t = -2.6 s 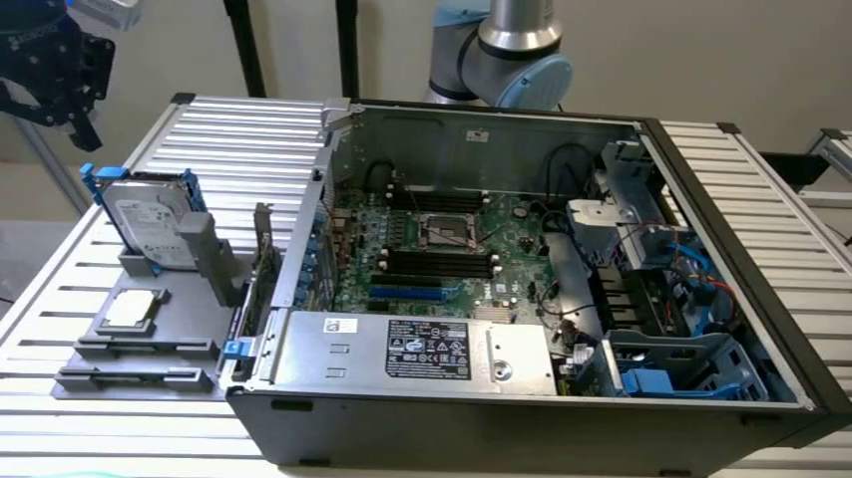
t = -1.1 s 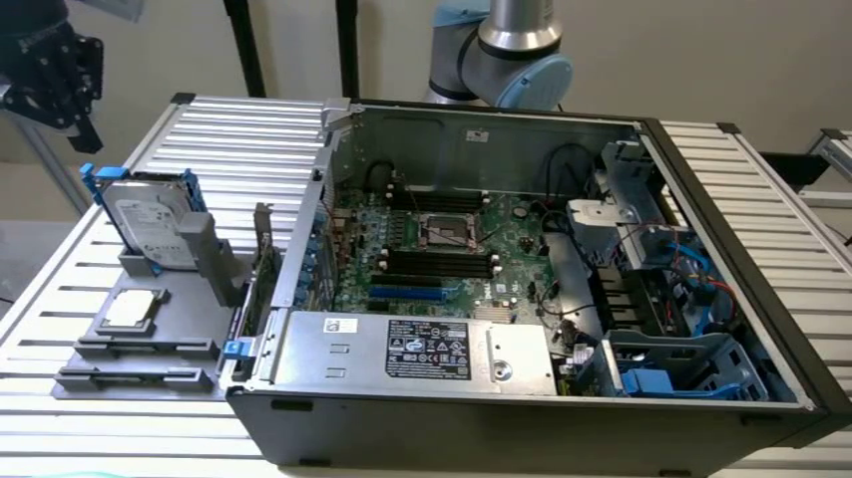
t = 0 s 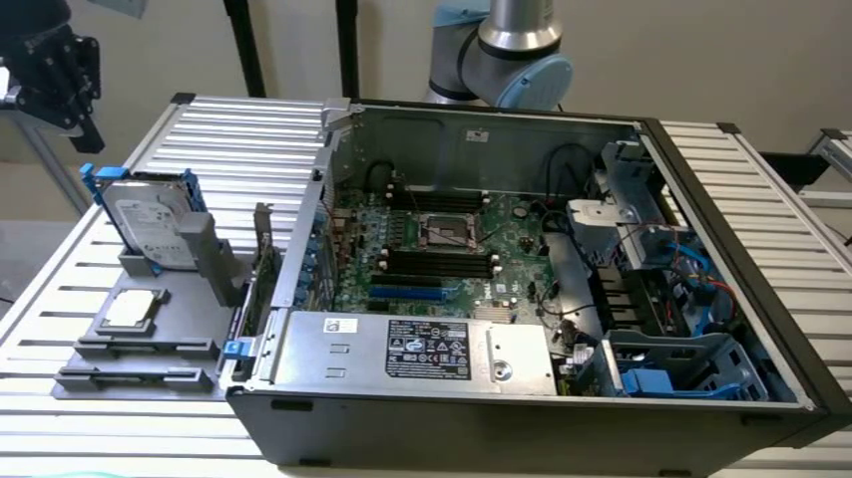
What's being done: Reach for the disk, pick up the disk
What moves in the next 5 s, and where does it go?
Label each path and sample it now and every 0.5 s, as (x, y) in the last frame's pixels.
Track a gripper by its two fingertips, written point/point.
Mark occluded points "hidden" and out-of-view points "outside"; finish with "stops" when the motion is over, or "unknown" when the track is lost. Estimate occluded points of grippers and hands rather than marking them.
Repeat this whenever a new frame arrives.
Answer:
black robot gripper: (89, 151)/(96, 146) (90, 151)/(96, 146) (90, 151)/(96, 146) (90, 151)/(96, 146) (88, 156)/(101, 143) (85, 163)/(106, 141) (81, 170)/(112, 139) (85, 177)/(115, 145) (89, 183)/(118, 151) (95, 188)/(122, 156) (101, 192)/(127, 161)

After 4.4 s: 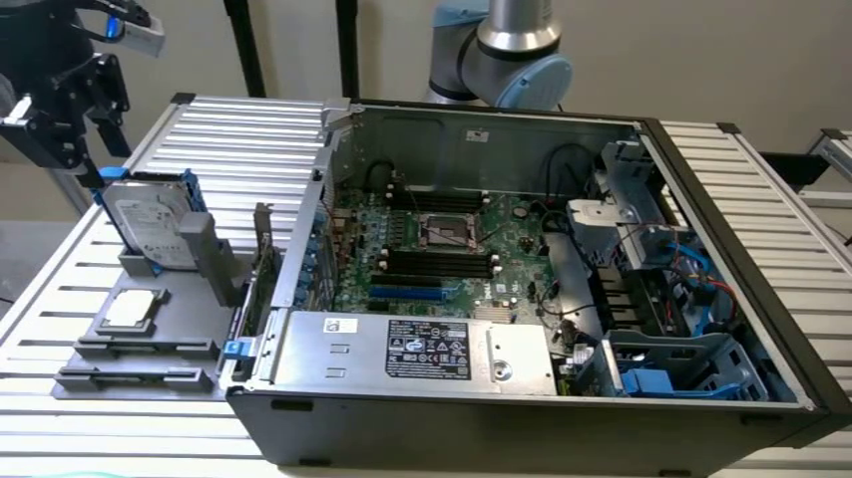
black robot gripper: (93, 187)/(121, 155) (100, 191)/(126, 160) (105, 196)/(130, 165) (108, 202)/(133, 171) (111, 208)/(136, 176) (113, 212)/(137, 180) stops

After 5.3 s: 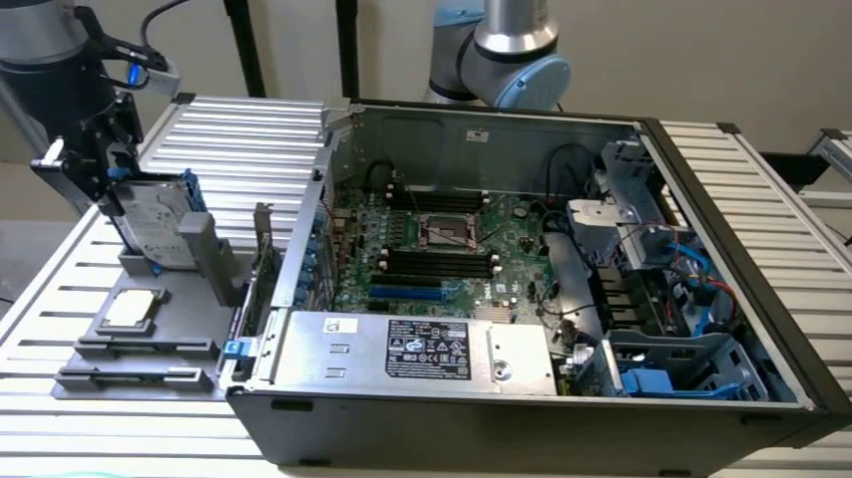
black robot gripper: (115, 215)/(138, 183) (118, 212)/(134, 188) (121, 208)/(130, 193) stops

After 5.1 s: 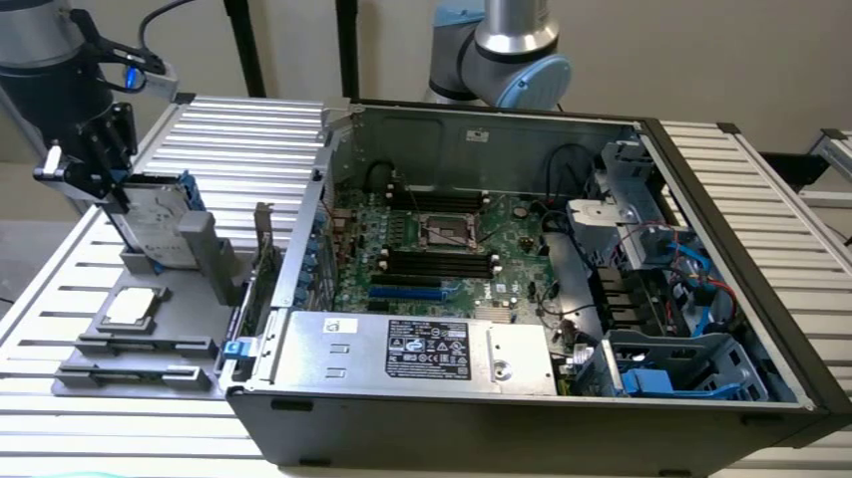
hard disk in blue caddy: (157, 220) (157, 220) (157, 219) (156, 218) (153, 211) (150, 199) (146, 184) (142, 169) (139, 153) (140, 135) (147, 117)
black robot gripper: (117, 212)/(126, 197) (117, 212)/(126, 197) (116, 211)/(125, 195) (115, 208)/(124, 193) (111, 200)/(120, 184) (104, 186)/(113, 170) (97, 169)/(106, 153) (91, 153)/(100, 137) (89, 135)/(98, 120) (89, 114)/(98, 100) (95, 95)/(104, 81)

